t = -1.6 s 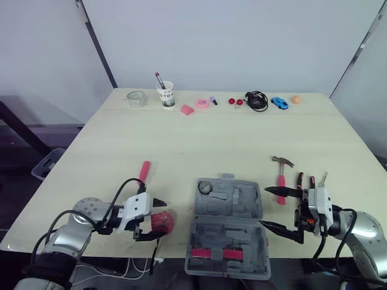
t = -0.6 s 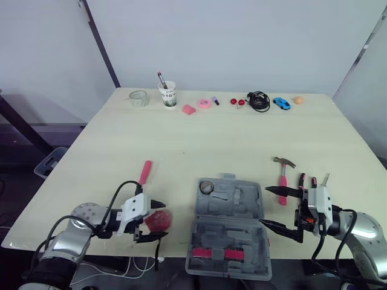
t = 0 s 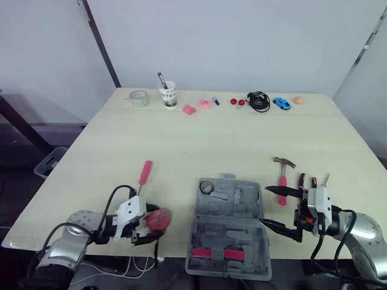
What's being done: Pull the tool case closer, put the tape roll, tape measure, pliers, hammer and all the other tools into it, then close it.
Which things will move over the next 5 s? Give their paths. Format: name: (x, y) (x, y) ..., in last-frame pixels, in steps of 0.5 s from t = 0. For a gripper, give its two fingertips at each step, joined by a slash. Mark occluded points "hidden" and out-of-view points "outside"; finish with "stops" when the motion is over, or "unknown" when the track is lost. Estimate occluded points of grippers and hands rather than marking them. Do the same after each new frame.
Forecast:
pink tape measure: (158, 220) (158, 219) (158, 218) (159, 218) (158, 218) (158, 218) (159, 217) (165, 210) (184, 188) (213, 177) (228, 176)
left gripper: (160, 208)/(164, 233) (161, 206)/(169, 229) (162, 204)/(174, 225) (163, 202)/(177, 221) (158, 205)/(175, 221) (158, 205)/(175, 220) (158, 205)/(175, 219) (168, 198)/(179, 213) (195, 177)/(195, 199) (226, 169)/(220, 191) (240, 167)/(232, 191)
right gripper: (265, 188)/(258, 219) (265, 188)/(259, 219) (265, 188)/(259, 219) (265, 188)/(259, 219) (265, 189)/(259, 220) (265, 190)/(259, 220) (265, 190)/(259, 222) (263, 186)/(258, 217) (260, 177)/(253, 204) (246, 181)/(235, 193) (238, 182)/(230, 186)

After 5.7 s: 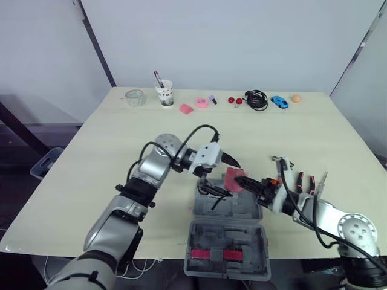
pink tape measure: (235, 180) (276, 204) (279, 216) (281, 222) (282, 222) (282, 222) (282, 222) (285, 217) (287, 202) (252, 184) (250, 188)
left gripper: (241, 167)/(233, 196) (215, 169)/(208, 199) (209, 182)/(202, 216) (205, 186)/(198, 222) (204, 185)/(197, 222) (204, 185)/(198, 222) (205, 185)/(198, 223) (205, 186)/(198, 225) (203, 187)/(197, 225) (189, 175)/(189, 207) (181, 172)/(183, 203)
right gripper: (235, 178)/(235, 180) (275, 202)/(276, 205) (277, 214)/(277, 216) (297, 220)/(288, 224) (304, 219)/(291, 229) (293, 215)/(284, 232) (282, 211)/(276, 235) (284, 206)/(279, 228) (287, 192)/(282, 213) (253, 176)/(250, 195) (252, 182)/(249, 199)

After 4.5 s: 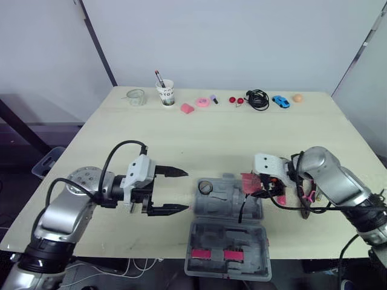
pink tape measure: (252, 184) (250, 188) (248, 190) stops
left gripper: (189, 175)/(189, 207) (181, 172)/(183, 203) (181, 174)/(182, 205) (181, 175)/(181, 206) (182, 176)/(182, 207) (183, 177)/(183, 208) (184, 177)/(184, 208) (183, 177)/(184, 207) (183, 176)/(187, 205) (167, 177)/(178, 199) (132, 188)/(150, 202)
right gripper: (253, 176)/(250, 195) (252, 182)/(249, 199) (250, 183)/(247, 200) (248, 184)/(246, 201) (253, 181)/(250, 200) (250, 175)/(247, 189) (246, 174)/(243, 185) (246, 179)/(242, 188) (246, 181)/(242, 190) (264, 177)/(258, 185) (324, 199)/(305, 205)

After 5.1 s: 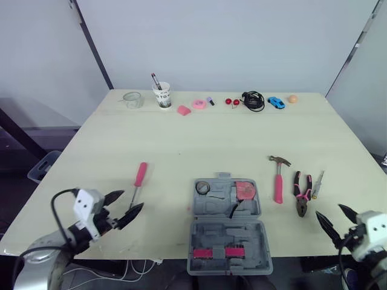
pink and black pliers: (303, 194) (304, 194) (304, 194) (304, 195) (303, 194) (301, 192) (282, 172) (236, 193) (230, 200) (226, 204) (223, 205)
left gripper: (125, 190)/(144, 203) (140, 186)/(156, 204) (156, 182)/(168, 206) (177, 178)/(183, 208) (193, 176)/(194, 209) (195, 175)/(196, 209) (193, 174)/(192, 208) (180, 172)/(178, 204) (172, 177)/(169, 209) (168, 180)/(165, 212) (169, 180)/(166, 212)
right gripper: (338, 204)/(316, 211) (326, 202)/(306, 205) (314, 199)/(296, 199) (307, 198)/(290, 198) (304, 199)/(291, 200) (305, 201)/(301, 202) (291, 180)/(285, 184) (249, 193)/(246, 203) (243, 198)/(239, 207) (238, 202)/(235, 210) (236, 203)/(233, 212)

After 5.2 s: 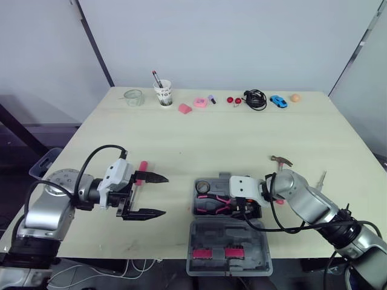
left gripper: (169, 181)/(166, 212) (171, 181)/(168, 212) (172, 181)/(170, 213) (168, 182)/(169, 211) (156, 184)/(164, 208) (141, 190)/(155, 208) (115, 210)/(134, 223) (121, 211)/(138, 225) (153, 209)/(161, 218) (179, 210)/(180, 215) (183, 220)/(183, 222)
right gripper: (235, 204)/(232, 213) (229, 201)/(230, 210) (224, 198)/(228, 208) (229, 195)/(234, 203) (250, 189)/(251, 194) (278, 190)/(272, 193) (325, 211)/(302, 222) (328, 218)/(306, 227) (293, 213)/(284, 218) (265, 211)/(265, 213) (262, 217)/(261, 219)

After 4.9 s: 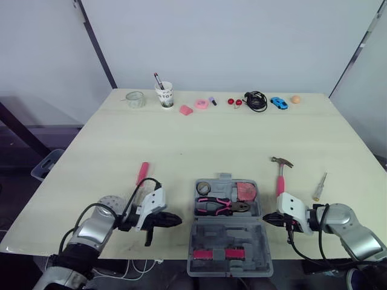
pink tape measure: (246, 191) (246, 191) (246, 191) (247, 190) (246, 188) (243, 181) (244, 176) stops
pink and black pliers: (223, 207) (223, 207) (223, 207) (223, 205) (222, 202) (221, 195) (222, 189) stops
grey tool case: (229, 227) (229, 227) (229, 227) (229, 226) (228, 222) (227, 214) (228, 206) stops
black tape roll: (204, 188) (204, 188) (204, 188) (205, 187) (204, 184) (202, 179) (204, 174) stops
left gripper: (181, 220)/(182, 222) (187, 219)/(187, 221) (195, 217)/(195, 219) (198, 216)/(198, 218) (198, 213)/(197, 215) (198, 207)/(197, 209) (200, 200)/(199, 201) stops
right gripper: (263, 217)/(262, 219) (257, 219)/(257, 221) (257, 219)/(257, 221) (257, 218)/(257, 220) (256, 214)/(256, 216) (254, 205)/(254, 207) (254, 199)/(254, 201) stops

